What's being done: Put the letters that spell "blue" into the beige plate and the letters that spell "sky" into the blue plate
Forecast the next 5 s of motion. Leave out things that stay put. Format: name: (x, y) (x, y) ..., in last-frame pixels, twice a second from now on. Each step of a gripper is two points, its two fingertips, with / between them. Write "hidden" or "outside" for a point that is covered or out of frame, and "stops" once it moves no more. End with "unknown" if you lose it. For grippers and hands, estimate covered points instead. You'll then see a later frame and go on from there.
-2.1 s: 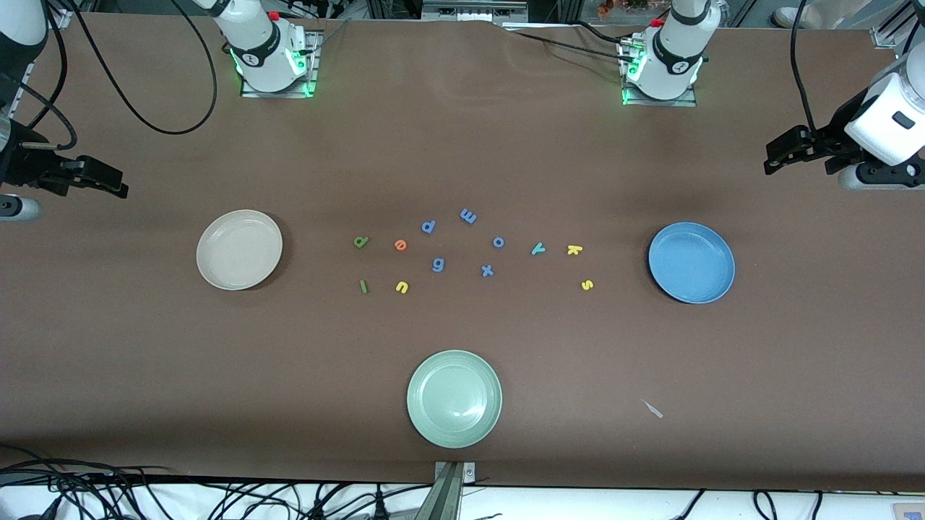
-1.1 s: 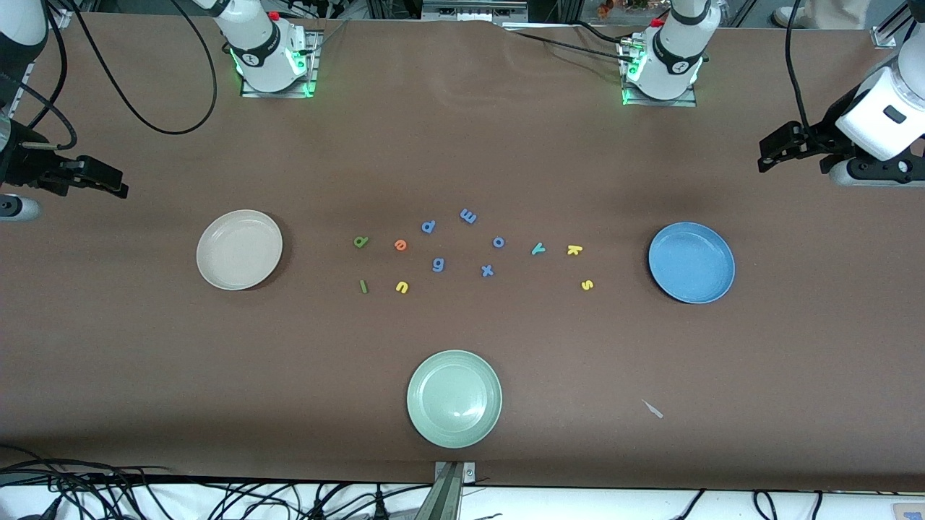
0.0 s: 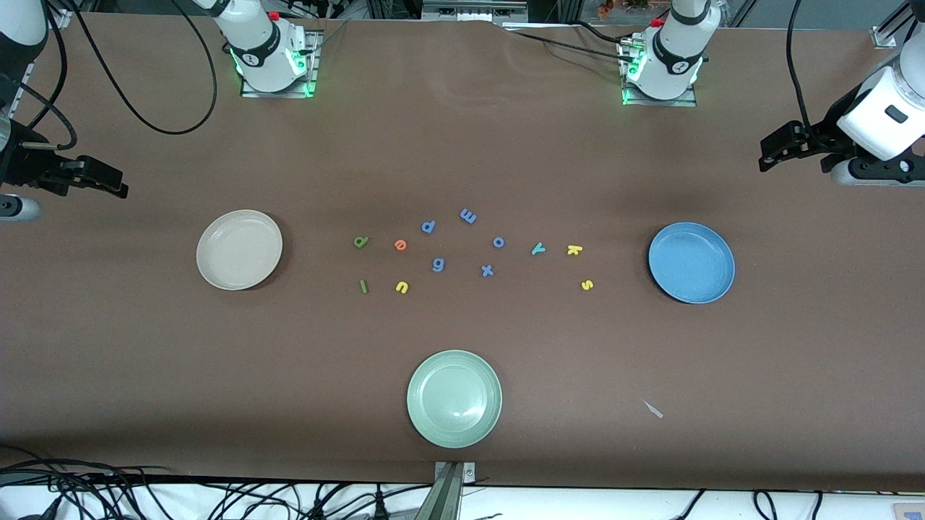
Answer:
green letter l: (363, 286) (363, 286) (363, 286) (363, 286) (363, 286) (363, 286) (363, 286) (363, 286) (352, 288) (291, 275) hidden
yellow letter k: (574, 250) (574, 250) (574, 250) (574, 250) (574, 250) (574, 250) hidden hidden hidden hidden (685, 270)
robot's left gripper: (762, 165)/(819, 166) (762, 165)/(819, 166) (757, 174)/(813, 175) (693, 224)/(742, 228) (639, 240)/(684, 248) (592, 250)/(630, 262) (568, 253)/(602, 263) (562, 247)/(593, 256) (567, 249)/(583, 253) (585, 255)/(600, 259) (682, 262)/(696, 268)
robot's right gripper: (70, 191)/(124, 193) (75, 193)/(129, 195) (175, 231)/(222, 225) (281, 281)/(322, 272) (331, 288)/(369, 279) (334, 292)/(371, 283) (351, 284)/(378, 276) (362, 283)/(366, 282) (355, 287)/(359, 286) (289, 269)/(292, 269) (252, 250)/(255, 251)

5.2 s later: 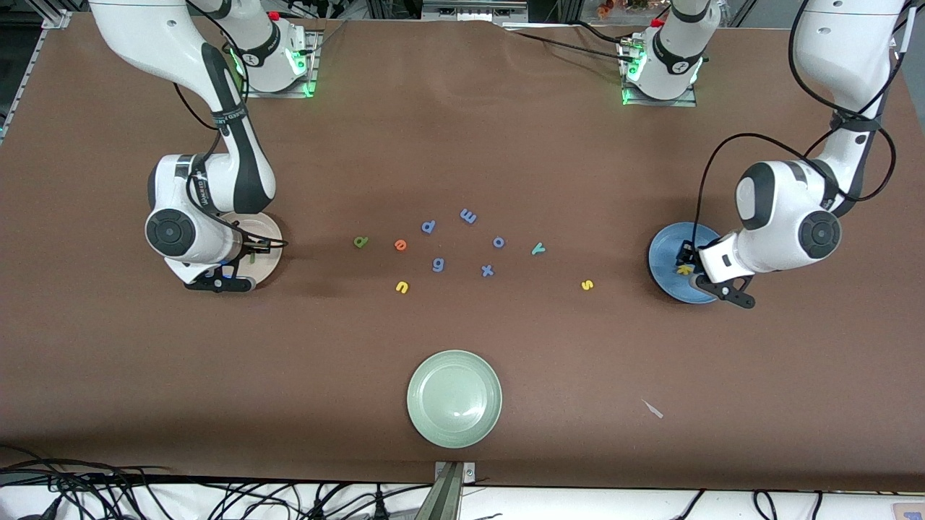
green letter b: (360, 241) hidden hidden hidden hidden (356, 241) (354, 241) (317, 241) (286, 241) hidden hidden
yellow letter s: (587, 285) (587, 285) (587, 285) (587, 285) (589, 288) (604, 286) hidden hidden hidden (663, 261) (663, 261)
robot's left gripper: (677, 261)/(694, 269) (622, 265)/(645, 274) (576, 276)/(599, 283) (576, 279)/(594, 285) (580, 282)/(590, 285) (594, 283)/(605, 286) (665, 263)/(676, 266) (655, 256)/(680, 263) (581, 254)/(606, 262) (530, 246)/(554, 254) (528, 245)/(552, 255)
robot's right gripper: (247, 249)/(255, 249) (267, 247)/(301, 258) (320, 240)/(348, 263) (348, 229)/(372, 253) (347, 226)/(368, 247) (355, 231)/(366, 241) (361, 237)/(363, 239) (347, 236)/(349, 238) (266, 228)/(270, 229) (247, 223)/(259, 228) (240, 229)/(276, 241)

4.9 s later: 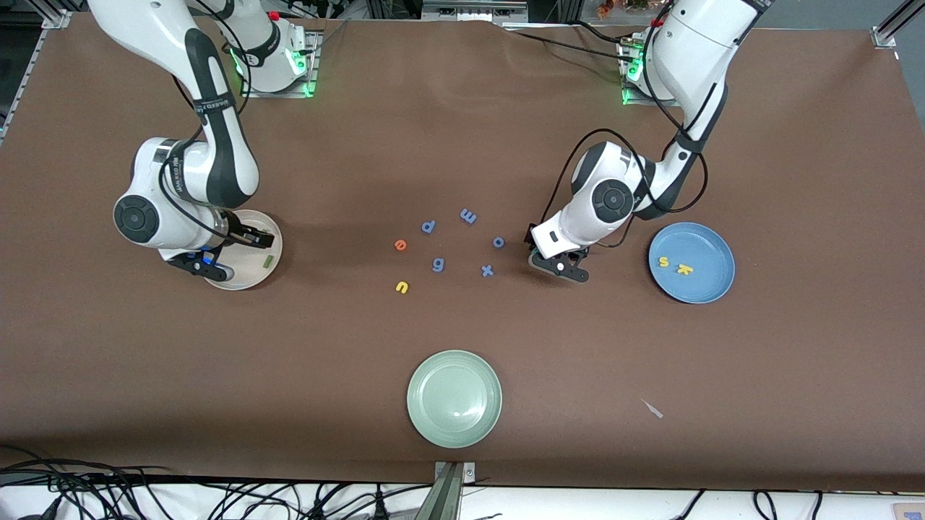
robot's left gripper: (531, 246)/(555, 255) (526, 245)/(548, 253) (532, 248)/(541, 252) (532, 249)/(541, 252) (560, 269)/(570, 273) (653, 264)/(663, 268) (675, 250)/(692, 257) (691, 245)/(731, 260) (751, 197)/(806, 208) (772, 135)/(832, 140) (775, 163)/(835, 166)
robot's right gripper: (237, 227)/(268, 238) (293, 236)/(329, 247) (352, 243)/(387, 257) (373, 243)/(408, 257) (380, 244)/(413, 257) (383, 242)/(414, 254) (390, 245)/(409, 252) (395, 247)/(406, 251) (364, 244)/(375, 247) (280, 238)/(291, 241) (237, 234)/(252, 237)

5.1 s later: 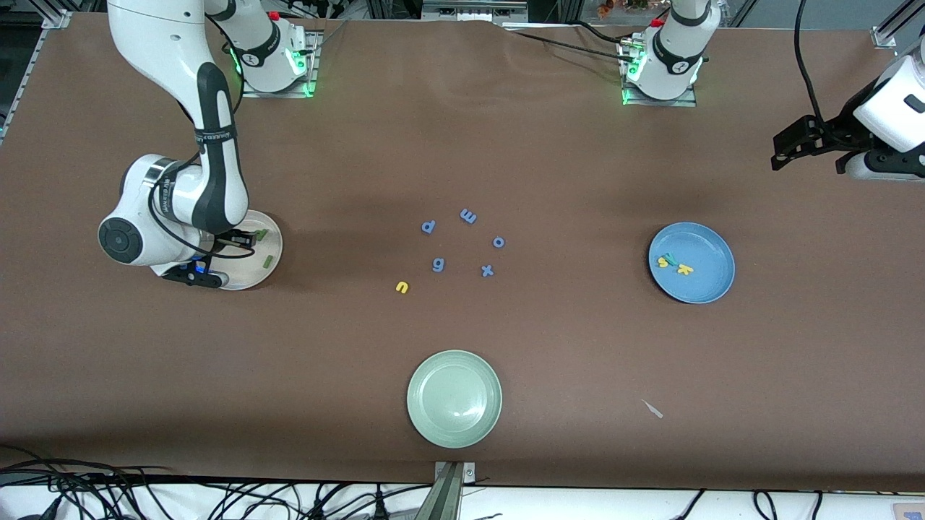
robot's right gripper: (232, 233)/(252, 236) (251, 248)/(290, 251) (327, 263)/(364, 268) (366, 277)/(401, 286) (385, 281)/(419, 292) (395, 284)/(413, 290) (397, 284)/(407, 288) (324, 265)/(335, 268) (264, 244)/(276, 246) (242, 234)/(259, 238) (233, 237)/(272, 245)

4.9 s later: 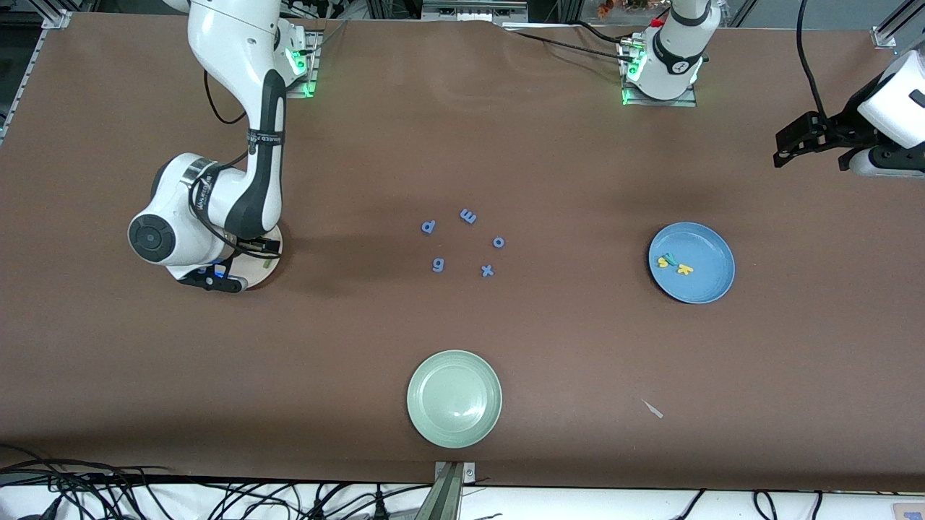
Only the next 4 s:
robot's right gripper: (234, 237)/(272, 244) (216, 239)/(255, 248) (190, 226)/(236, 224) (120, 187)/(173, 184) (91, 166)/(147, 164) (79, 174)/(135, 173) stops

